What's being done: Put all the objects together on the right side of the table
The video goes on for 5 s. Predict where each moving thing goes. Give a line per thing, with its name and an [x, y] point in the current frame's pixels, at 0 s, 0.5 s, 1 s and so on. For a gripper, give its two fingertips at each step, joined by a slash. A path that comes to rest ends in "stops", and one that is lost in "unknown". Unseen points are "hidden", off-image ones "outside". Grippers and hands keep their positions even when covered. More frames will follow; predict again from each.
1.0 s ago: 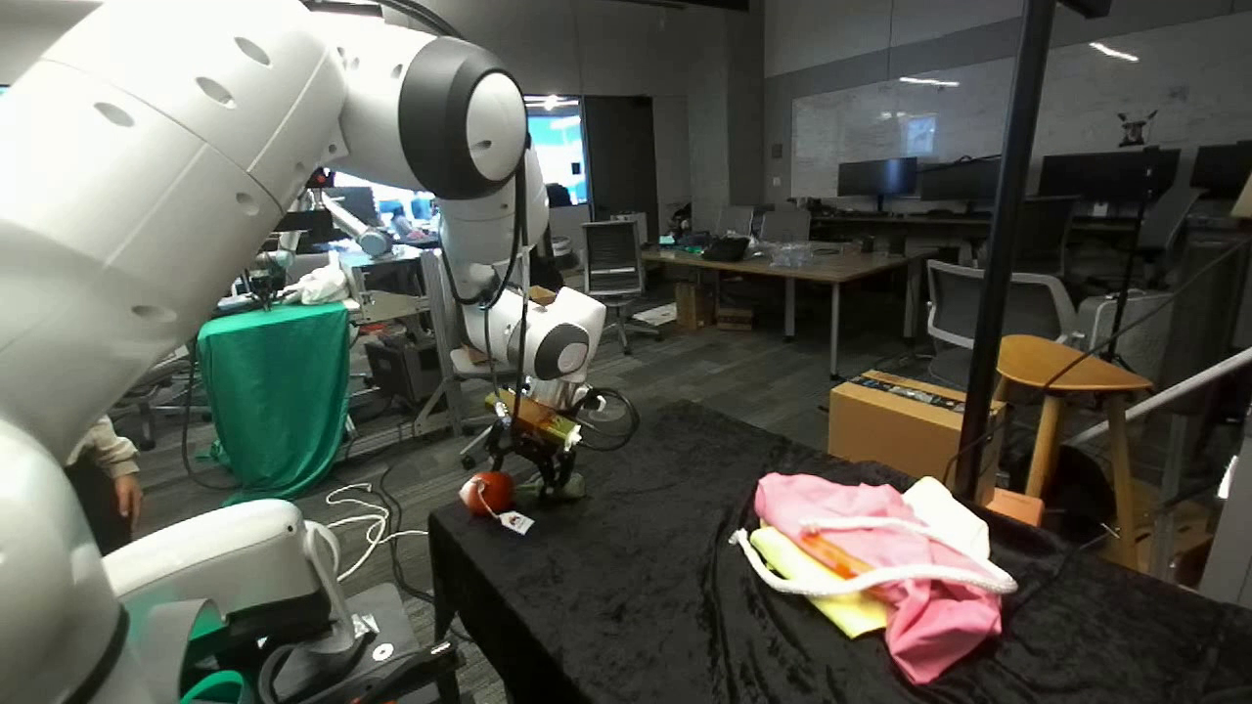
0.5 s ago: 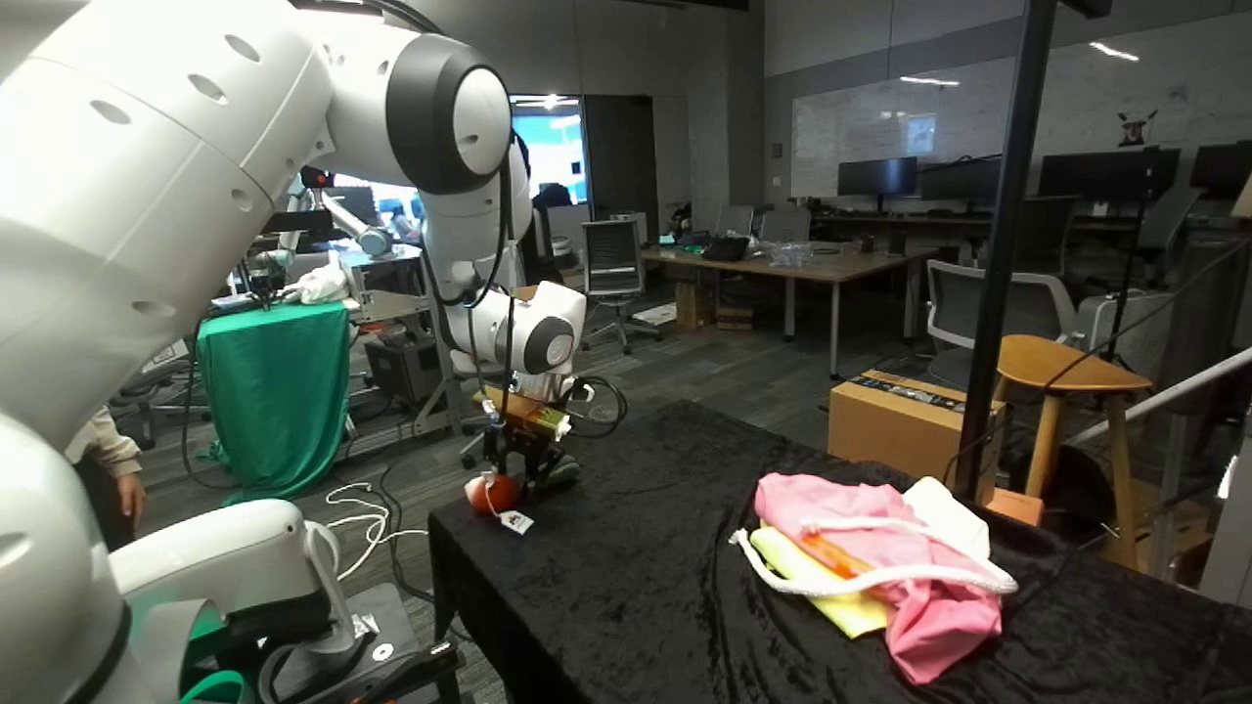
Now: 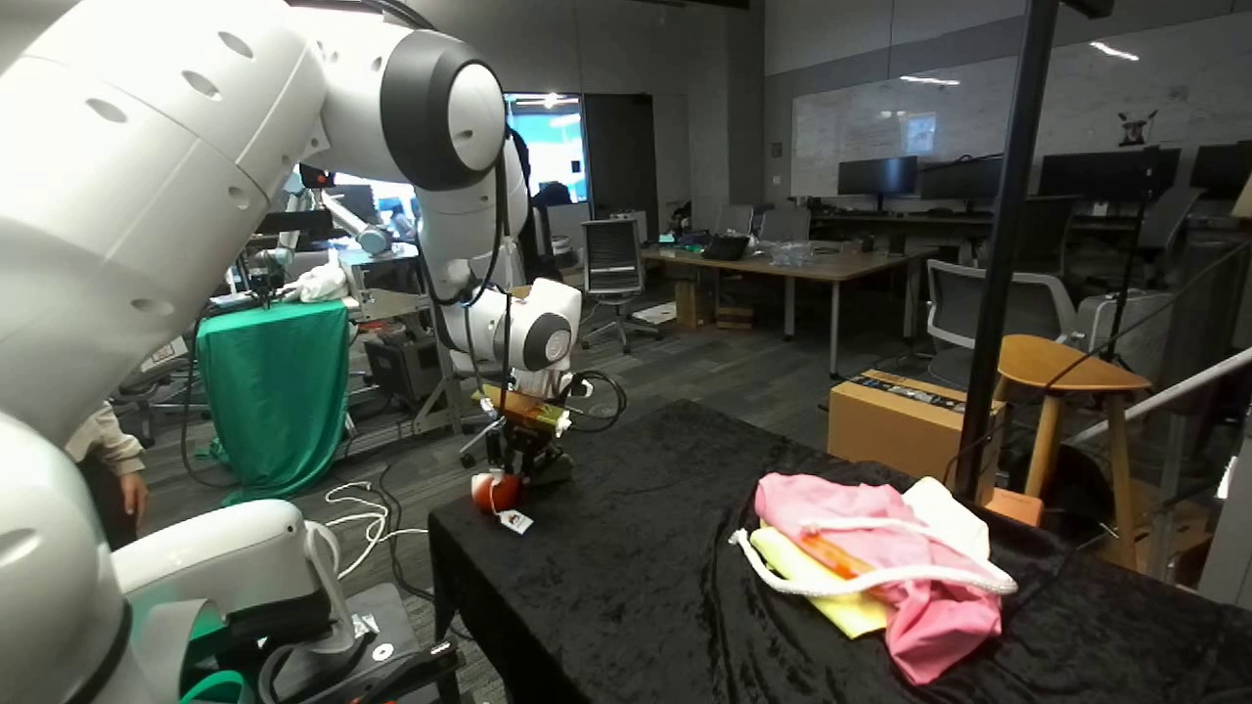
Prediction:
red plush radish with green leaves: [518, 483] [528, 478] [564, 443] [660, 425] [783, 427] [880, 463] [905, 510] [918, 549] [914, 560] [921, 571] [921, 571]
gripper: [519, 492]/[511, 489] [527, 483]/[520, 481] [566, 447]/[558, 445] [655, 425]/[647, 424] [779, 434]/[771, 432] [883, 471]/[874, 467] [896, 519]/[887, 515] [910, 554]/[891, 544] [924, 546]/[875, 524] [835, 526]/[774, 506] [727, 506]/[658, 482]

